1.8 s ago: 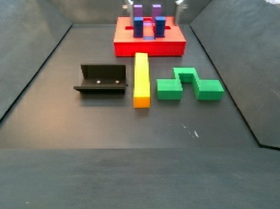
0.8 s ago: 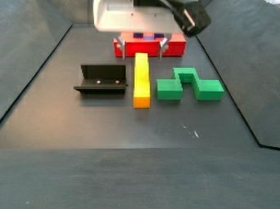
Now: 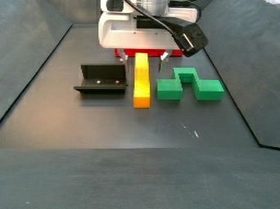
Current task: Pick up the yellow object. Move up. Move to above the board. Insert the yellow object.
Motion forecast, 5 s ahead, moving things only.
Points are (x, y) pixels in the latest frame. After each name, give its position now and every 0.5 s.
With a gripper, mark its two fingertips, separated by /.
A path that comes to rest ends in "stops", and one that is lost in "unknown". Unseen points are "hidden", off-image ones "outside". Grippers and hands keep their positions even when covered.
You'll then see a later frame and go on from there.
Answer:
yellow bar: (142, 79) (142, 79) (142, 79) (145, 79) (149, 80) (153, 80) (156, 80) (157, 80) (157, 80) hidden hidden
green stepped block: (189, 84) (189, 84) (189, 84) (189, 84) (192, 84) (194, 84) (197, 84) stops
gripper: (127, 70)/(158, 71) (130, 75)/(160, 75) (132, 76)/(162, 76) (136, 77)/(165, 76) (137, 76)/(165, 75) (142, 78)/(160, 77) (145, 77)/(158, 76) (148, 77)/(161, 77) (148, 78)/(161, 77) (149, 63)/(163, 62) (152, 12)/(169, 11)

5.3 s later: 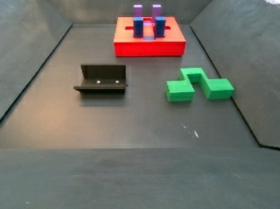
yellow bar: hidden hidden hidden hidden hidden hidden (150, 2) (150, 5) (149, 10) stops
gripper: outside outside outside outside outside outside outside (143, 4)/(154, 4) (141, 9)/(151, 9) stops

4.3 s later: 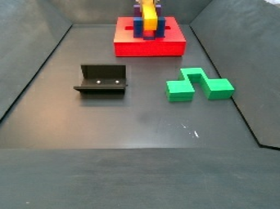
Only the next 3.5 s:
yellow bar: (149, 13) (149, 11) (149, 12) (150, 14) (149, 17) (150, 19) (150, 23) (150, 24)
gripper: (141, 10)/(152, 10) (142, 8)/(152, 8) (142, 8)/(152, 8) (143, 12)/(153, 12) (142, 14)/(153, 14) (143, 19)/(153, 19) (143, 22)/(153, 22) (142, 23)/(152, 23)

